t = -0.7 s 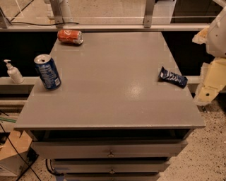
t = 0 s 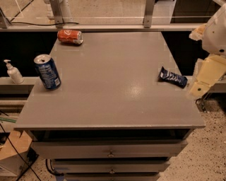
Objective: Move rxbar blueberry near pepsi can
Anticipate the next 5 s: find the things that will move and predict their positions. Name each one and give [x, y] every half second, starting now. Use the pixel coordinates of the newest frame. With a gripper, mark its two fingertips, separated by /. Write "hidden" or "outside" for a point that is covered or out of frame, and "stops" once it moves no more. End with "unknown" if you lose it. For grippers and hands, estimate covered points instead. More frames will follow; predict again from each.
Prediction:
blue rxbar blueberry bar: [173, 78] [173, 78] [173, 78] [173, 78] [173, 78] [173, 78] [173, 78] [173, 78] [171, 78] [165, 77] [155, 67]
robot gripper: [191, 96]/[190, 36] [181, 89]/[184, 32] [171, 81]/[178, 28] [166, 82]/[175, 34] [163, 82]/[174, 42] [162, 84]/[174, 50] [160, 87]/[170, 59] [157, 87]/[165, 66] [156, 82]/[160, 68] [153, 76]/[155, 67] [143, 65]/[145, 57]

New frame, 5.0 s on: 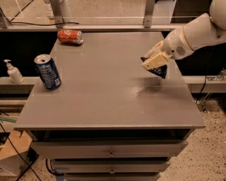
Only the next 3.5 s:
blue rxbar blueberry bar: [155, 67] [149, 57] [131, 56] [108, 62] [85, 72] [81, 76] [77, 80] [74, 83]
robot gripper: [143, 65]/[145, 57] [137, 55]/[138, 46] [120, 54]/[121, 44] [98, 60]/[99, 50] [76, 70]/[76, 60] [75, 78]/[73, 59] [75, 86]/[69, 58] [74, 91]/[67, 57]

